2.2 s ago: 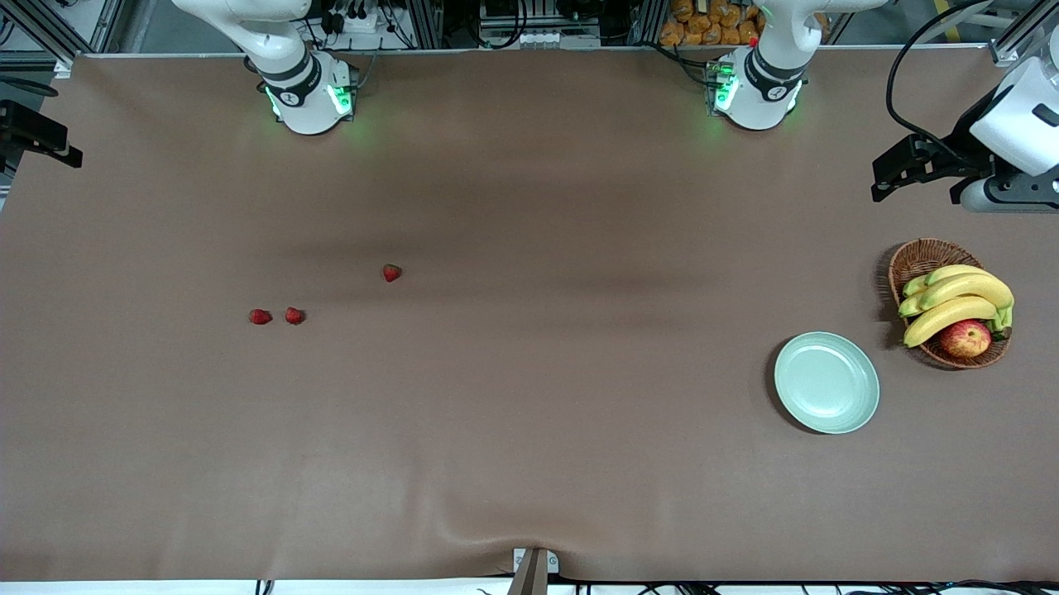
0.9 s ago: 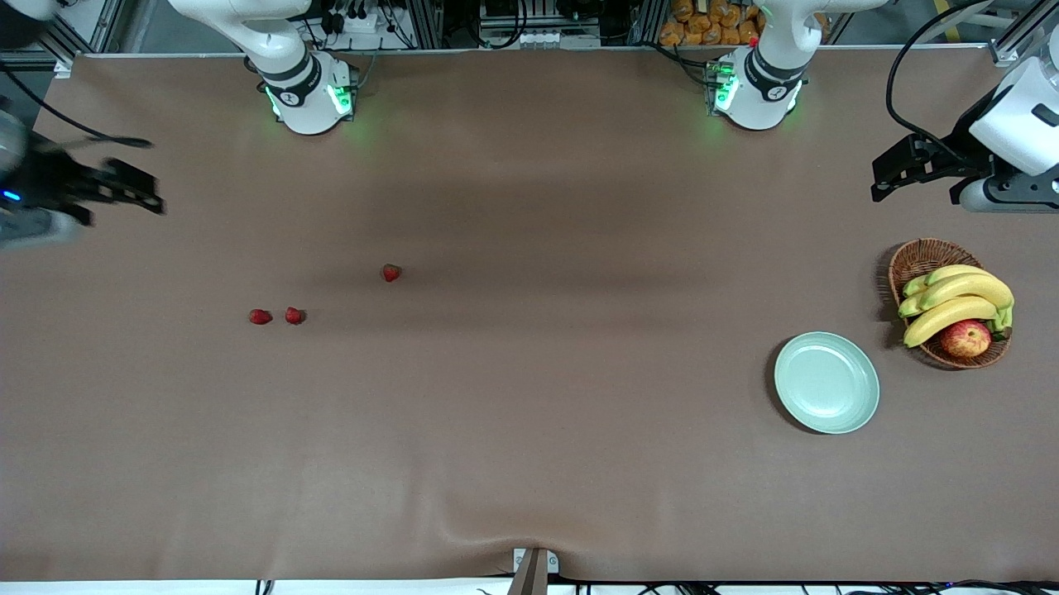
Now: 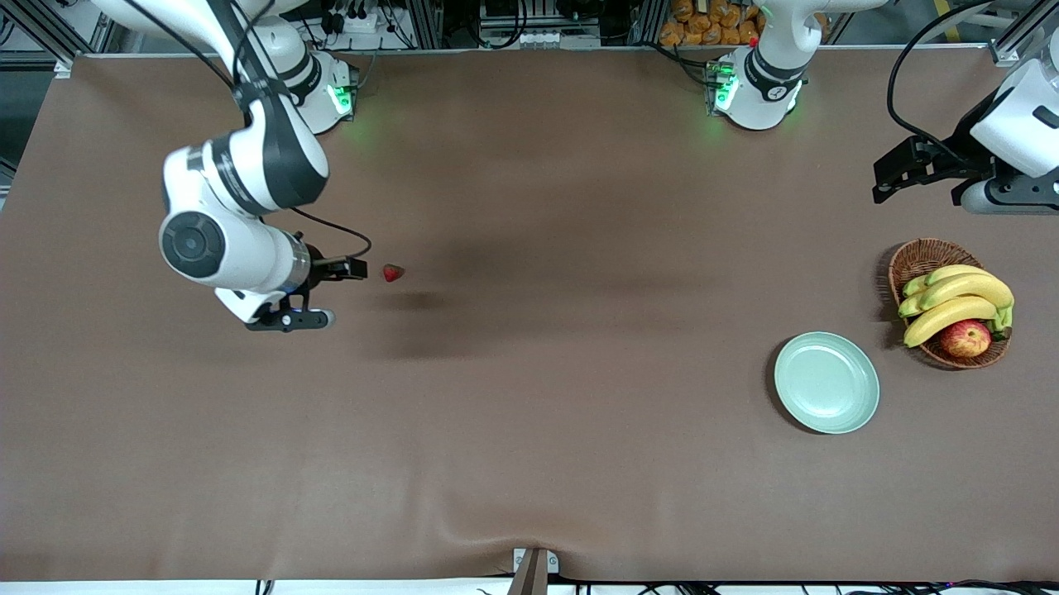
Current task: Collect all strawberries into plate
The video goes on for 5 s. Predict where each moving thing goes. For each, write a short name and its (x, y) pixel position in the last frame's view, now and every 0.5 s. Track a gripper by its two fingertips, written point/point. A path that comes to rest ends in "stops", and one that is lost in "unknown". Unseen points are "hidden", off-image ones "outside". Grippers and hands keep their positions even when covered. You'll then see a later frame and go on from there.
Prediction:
robot's left gripper: (877, 198)/(949, 199) (879, 200)/(952, 201) (879, 202)/(953, 202) (880, 202)/(953, 203) (880, 202)/(953, 203) (879, 202)/(953, 203) (879, 203)/(953, 203) (879, 203)/(953, 203) (879, 203)/(952, 204) (878, 205)/(951, 205) (856, 246)/(926, 249)
robot's right gripper: (309, 276)/(358, 274) (344, 273)/(387, 272) (357, 270)/(397, 269) (367, 270)/(407, 271) (379, 269)/(407, 269) (390, 269)/(404, 269) (395, 294)/(409, 294) (457, 288)/(470, 288) (507, 281)/(520, 281) (519, 275)/(533, 276) (497, 290)/(529, 293)

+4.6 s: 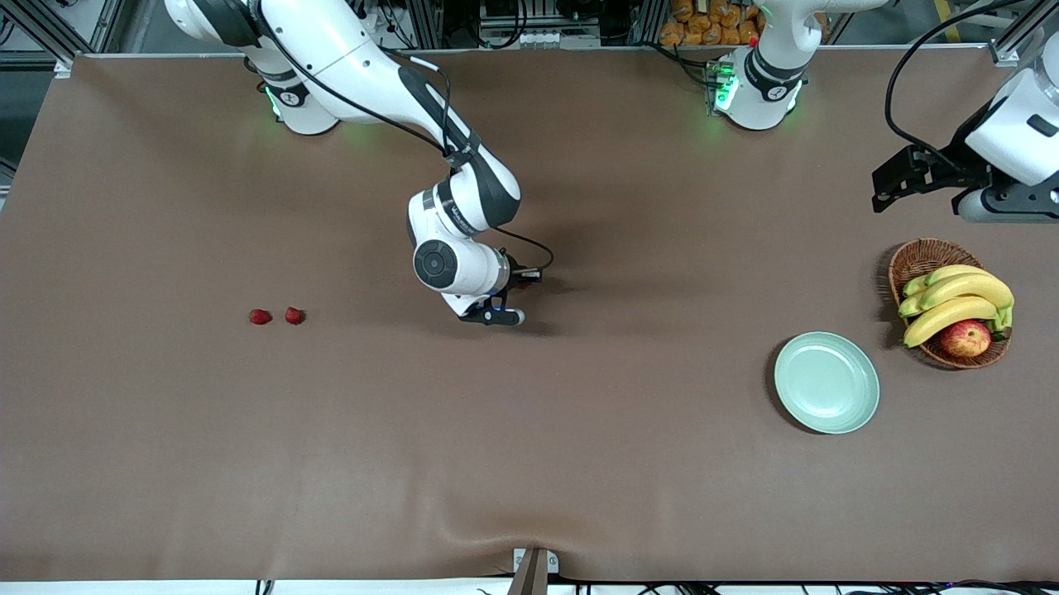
robot's left gripper: (877, 207)/(950, 208) (841, 254)/(910, 258) (682, 301)/(738, 304) (536, 298)/(585, 298) (503, 285)/(547, 287) (497, 280)/(538, 282) (497, 278)/(538, 281) (508, 281)/(530, 281) (519, 306)/(534, 304) (665, 399)/(678, 391) (782, 414)/(793, 403)
robot's right gripper: (517, 275)/(535, 276) (485, 295)/(518, 299) (380, 323)/(421, 333) (307, 334)/(351, 340) (263, 333)/(305, 335) (272, 313)/(312, 313) (270, 312)/(310, 311) (273, 314)/(308, 313) (274, 315)/(304, 313) (278, 315)/(303, 313) (284, 314)/(299, 313)

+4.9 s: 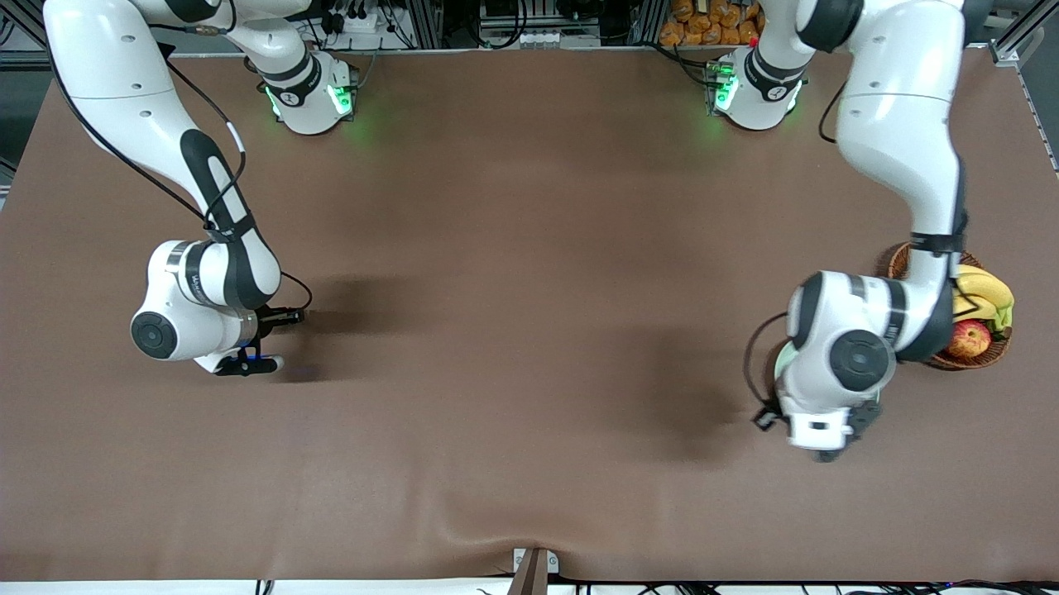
robot's left gripper: (770, 414)/(781, 403) (815, 399)/(825, 388) (826, 381)/(836, 370) (838, 380)/(849, 369) (824, 398)/(857, 368) (706, 376)/(748, 352) (658, 357)/(701, 338) (617, 336)/(661, 322) (533, 306)/(577, 299) (498, 285)/(540, 282) (497, 281)/(538, 276)
robot's right gripper: (283, 314)/(300, 313) (282, 316)/(296, 314) (282, 334)/(296, 331) (391, 305)/(406, 308) (468, 282)/(482, 285) (513, 272)/(525, 277) (509, 273)/(528, 281) (456, 304)/(489, 325) (347, 323)/(378, 349) (256, 326)/(298, 337) (221, 335)/(263, 331)

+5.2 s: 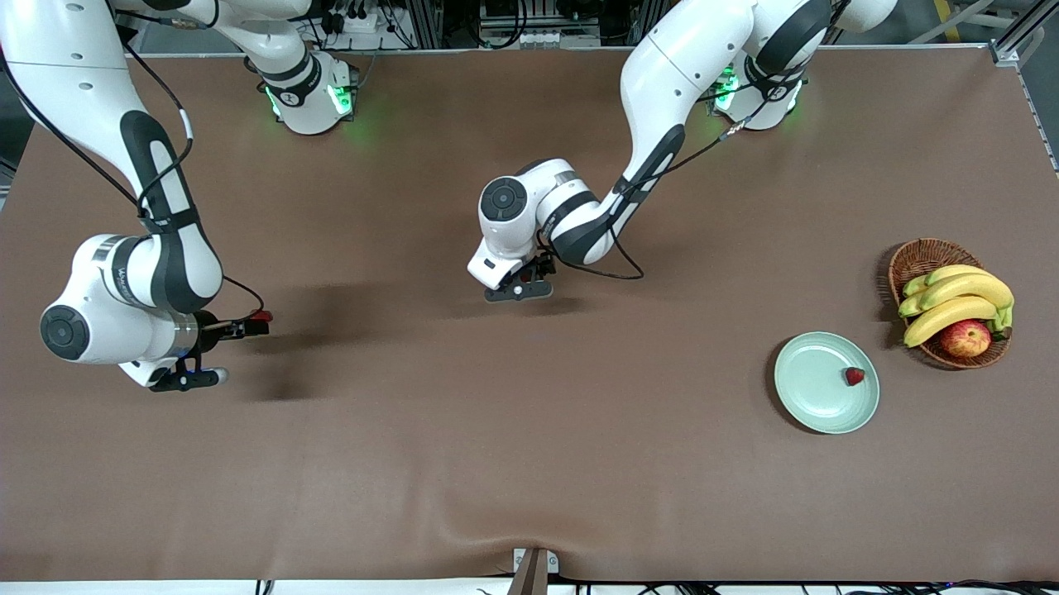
robot's left gripper: (497, 281)/(538, 276) (507, 282)/(526, 279) (515, 289)/(529, 286) (643, 379)/(655, 369) (788, 409)/(797, 395) (842, 399)/(850, 387) (836, 393)/(844, 382) (829, 404)/(853, 373) (837, 412)/(868, 379) (785, 393)/(823, 366) (719, 372)/(760, 350)
robot's right gripper: (223, 334)/(264, 329) (227, 334)/(267, 326) (227, 329)/(266, 320) (238, 322)/(271, 313) (244, 319)/(270, 312) (251, 319)/(264, 315) (245, 341)/(259, 336) (346, 331)/(360, 332) (444, 299)/(458, 302) (490, 290)/(504, 293) (505, 286)/(519, 289)

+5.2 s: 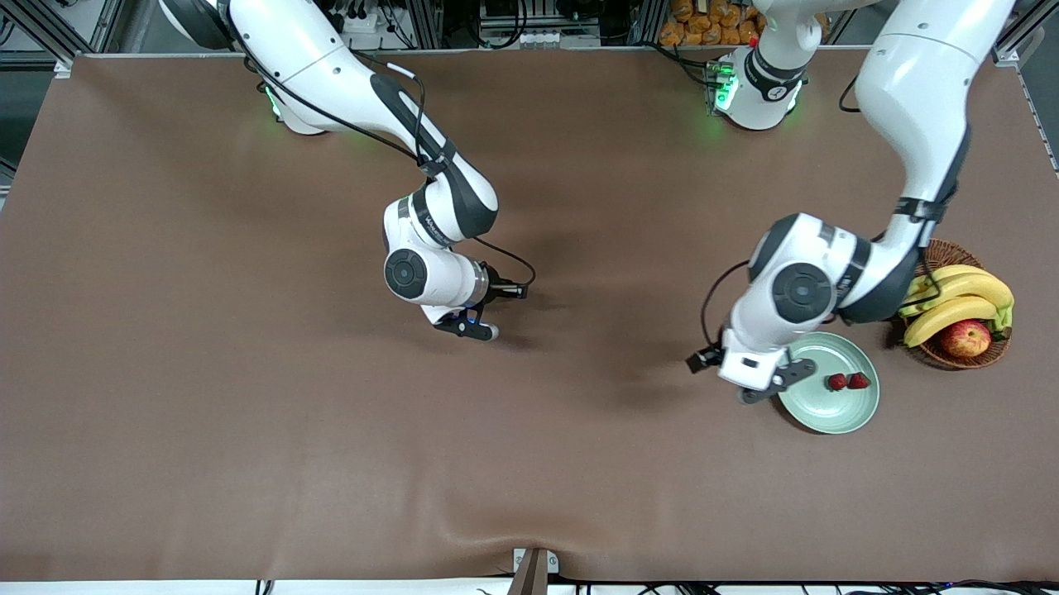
robot's left gripper: (700, 366)/(742, 345) (629, 343)/(671, 324) (572, 335)/(613, 316) (499, 323)/(540, 308) (481, 313)/(521, 305) (481, 315)/(520, 308) (478, 309)/(514, 304) (490, 311)/(504, 308) (568, 378)/(581, 370) (722, 419)/(731, 405) (809, 405)/(815, 391)
robot's right gripper: (501, 286)/(522, 290) (477, 299)/(515, 309) (359, 304)/(397, 322) (233, 261)/(282, 277) (123, 213)/(182, 218) (41, 206)/(109, 205) (34, 205)/(102, 203) (32, 205)/(100, 203) (42, 204)/(107, 205) stops

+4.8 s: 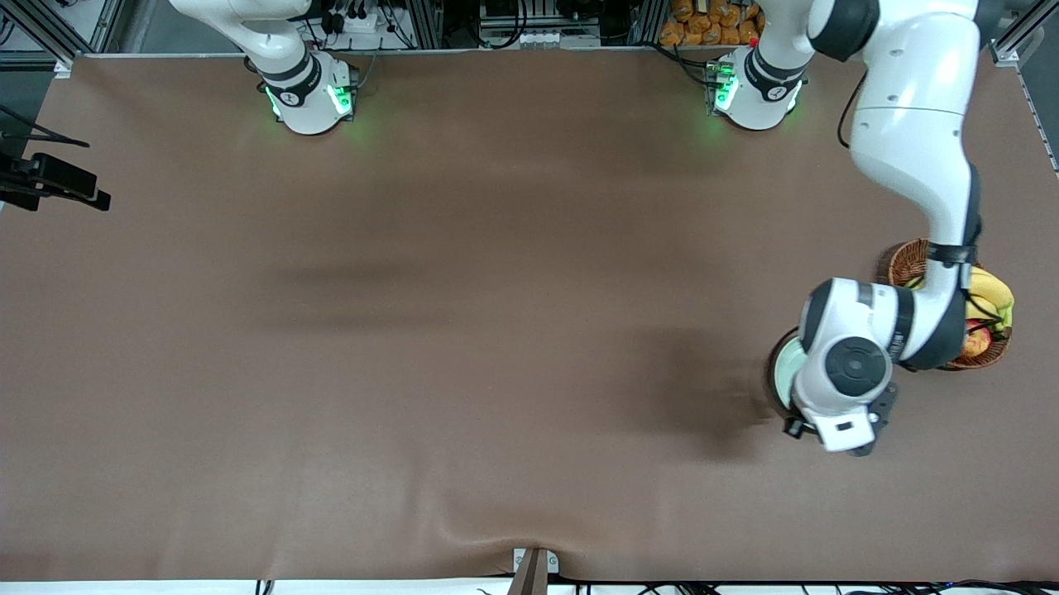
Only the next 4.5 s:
robot's left gripper: (794, 416)/(801, 401) (800, 389)/(807, 375) (813, 404)/(835, 366) (860, 389)/(897, 353) (837, 325)/(888, 301) (846, 236)/(910, 230) (890, 198)/(962, 202) (889, 191)/(960, 195) stops

